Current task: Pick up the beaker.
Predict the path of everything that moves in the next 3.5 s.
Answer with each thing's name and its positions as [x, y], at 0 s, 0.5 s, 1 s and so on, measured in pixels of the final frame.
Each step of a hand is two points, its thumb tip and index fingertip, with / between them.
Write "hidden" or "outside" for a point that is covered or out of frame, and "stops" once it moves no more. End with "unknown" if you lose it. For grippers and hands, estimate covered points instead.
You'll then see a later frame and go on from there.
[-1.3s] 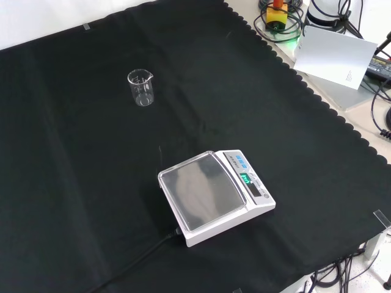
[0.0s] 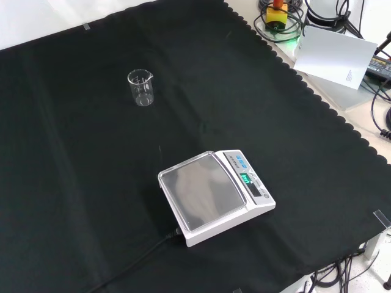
white robot hand: outside outside [177, 54]/[121, 34] [168, 71]/[115, 55] [156, 83]/[106, 69] [155, 92]/[108, 80] [154, 93]/[116, 84] [152, 93]/[123, 86]

